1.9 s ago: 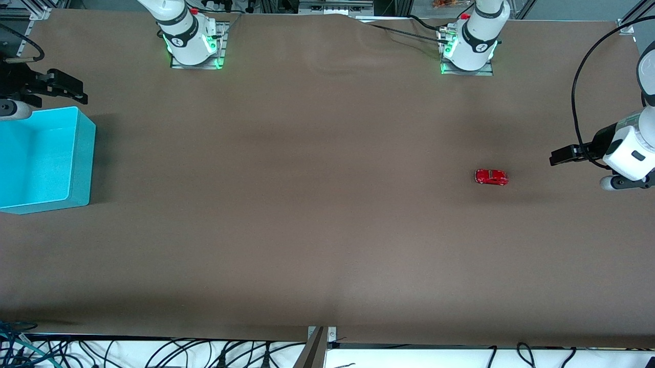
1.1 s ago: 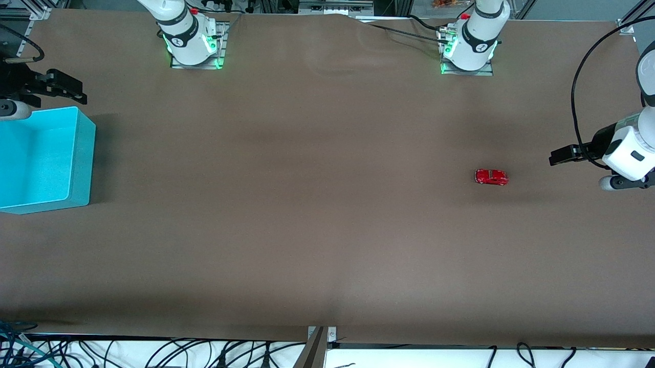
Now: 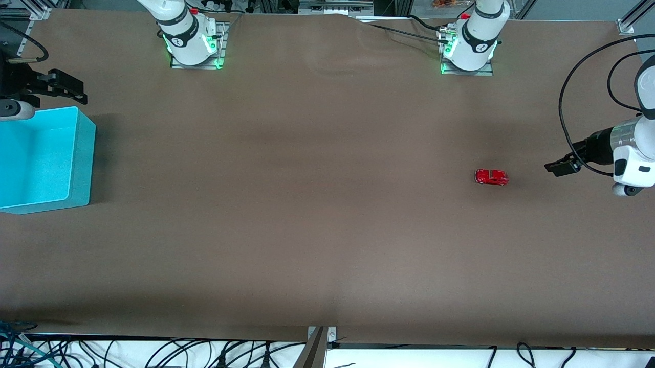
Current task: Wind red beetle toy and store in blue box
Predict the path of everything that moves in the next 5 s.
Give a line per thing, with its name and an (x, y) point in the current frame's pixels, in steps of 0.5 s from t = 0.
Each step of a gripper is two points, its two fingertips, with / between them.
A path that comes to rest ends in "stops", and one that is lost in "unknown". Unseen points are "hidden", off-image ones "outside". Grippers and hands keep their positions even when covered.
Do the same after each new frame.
red beetle toy car: (491, 177) (491, 177) (491, 177) (491, 177) (491, 177) (491, 177) (491, 176) (487, 178) (470, 180) (458, 181) (461, 182)
robot's left gripper: (547, 170)/(569, 148) (548, 180)/(563, 154) (534, 195)/(537, 166) (510, 201)/(510, 174) (500, 195)/(501, 168) (493, 187)/(495, 162) (492, 181)/(492, 168) (485, 185)/(485, 173) (460, 188)/(462, 175) (459, 188)/(460, 176) (468, 189)/(469, 177)

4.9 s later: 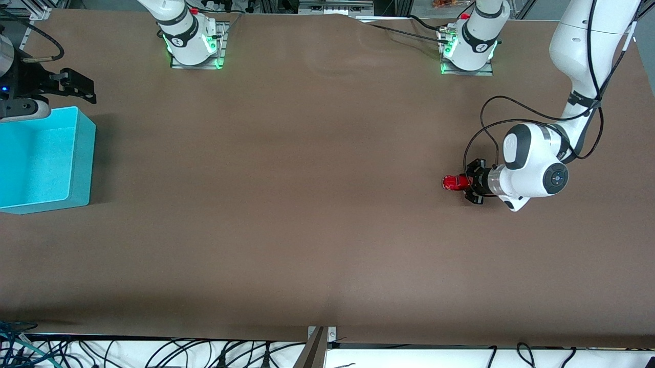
red beetle toy car: (458, 182) (472, 184) (484, 185) (495, 185) (499, 184) (471, 183) (386, 181) (263, 178) (163, 178) (118, 180) (111, 180)
robot's left gripper: (465, 189)/(466, 177) (479, 190)/(479, 178) (492, 190)/(492, 178) (502, 190)/(502, 178) (502, 191)/(502, 178) (502, 196)/(503, 174) (504, 202)/(505, 178) (505, 202)/(515, 179) (509, 205)/(526, 185) (540, 214)/(563, 197) (570, 203)/(603, 191)

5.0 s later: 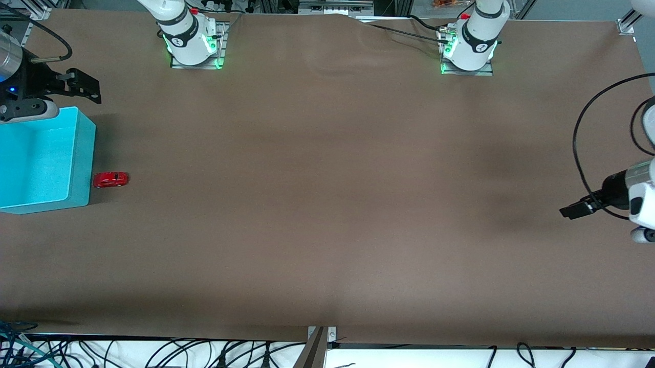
robot's left gripper: (570, 203)/(603, 191) (548, 169)/(586, 164) (557, 160)/(596, 156) (570, 161)/(610, 157) (563, 166)/(602, 162) (561, 175)/(599, 171) (556, 178)/(593, 174) (548, 181)/(584, 178) (545, 183)/(581, 180) (549, 184)/(585, 180) (556, 183)/(591, 181)
robot's right gripper: (54, 107)/(98, 101) (58, 114)/(101, 108) (69, 132)/(110, 126) (90, 147)/(126, 142) (93, 153)/(126, 151) (96, 152)/(127, 152) (92, 147)/(121, 156) (94, 149)/(116, 165) (100, 155)/(116, 175) (100, 159)/(113, 180) (105, 163)/(114, 186)

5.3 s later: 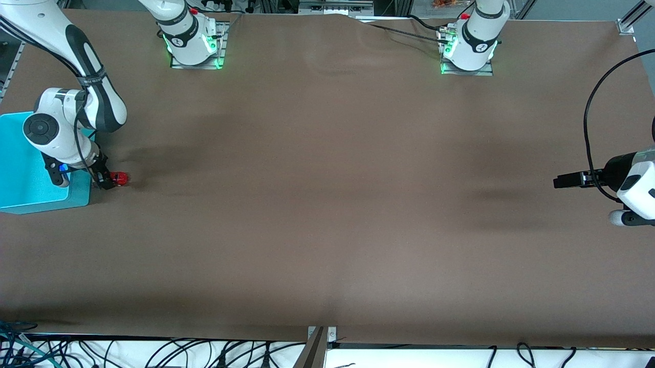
red beetle toy car: (111, 180) (111, 180) (110, 177) (109, 175) (113, 175) (113, 173) (104, 167) (84, 157) (53, 150) (35, 149) (28, 143)
robot's right gripper: (105, 164)/(113, 187) (102, 164)/(110, 187) (106, 168)/(112, 185) (107, 172)/(111, 183) (115, 172)/(121, 184) (107, 166)/(116, 177) (93, 158)/(107, 165) (60, 151)/(76, 155) (33, 151)/(50, 154) (18, 145)/(34, 147) (23, 144)/(38, 146)

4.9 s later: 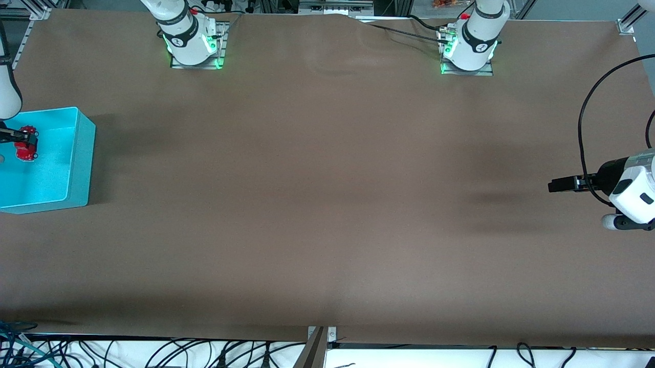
red beetle toy car: (27, 143) (32, 143) (44, 143) (49, 147) stops
robot's right gripper: (21, 145)/(36, 147) (29, 144)/(43, 146) (43, 146)/(56, 148) (47, 148)/(64, 151) (38, 150)/(65, 155) (21, 140)/(50, 145) (6, 128)/(39, 133) outside/(29, 128) outside/(38, 114) (18, 110)/(59, 114) (62, 115)/(102, 121)

